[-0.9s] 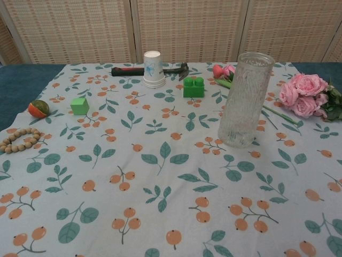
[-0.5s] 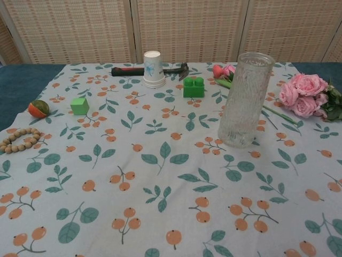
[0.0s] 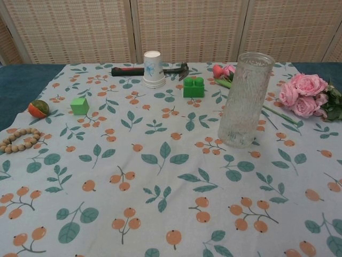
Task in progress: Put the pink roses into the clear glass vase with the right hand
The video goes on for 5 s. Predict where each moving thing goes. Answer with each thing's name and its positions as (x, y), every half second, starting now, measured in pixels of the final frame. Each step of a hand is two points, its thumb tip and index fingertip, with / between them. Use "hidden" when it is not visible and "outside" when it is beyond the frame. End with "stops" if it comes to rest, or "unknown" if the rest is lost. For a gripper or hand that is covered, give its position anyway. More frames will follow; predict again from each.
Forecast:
pink rose bouquet: (313, 97) (313, 97) (313, 97) (313, 97) (313, 97) (314, 99) (313, 99) (309, 99) (306, 77) (315, 34) (305, 6)
black robot hand: outside outside outside outside (341, 92)/(332, 82) (340, 100)/(331, 89) (338, 101)/(329, 91) (335, 94)/(327, 85) (328, 73)/(320, 64) outside outside

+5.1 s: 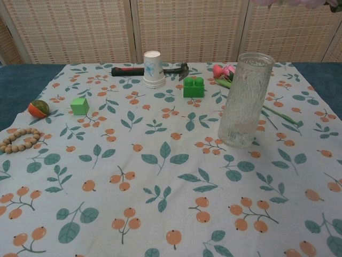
pink rose bouquet: (302, 2) (275, 5) (254, 5) (268, 6) (269, 6) (270, 8) (283, 8) (292, 21) (290, 33) (287, 34) (286, 36)
black robot hand: outside outside (294, 3)/(284, 4) (298, 7)/(289, 19) (301, 3)/(292, 16) (309, 1)/(300, 6) (311, 8)/(302, 22) (314, 25)/(305, 40) (313, 31)/(308, 49) (316, 33)/(313, 50) outside

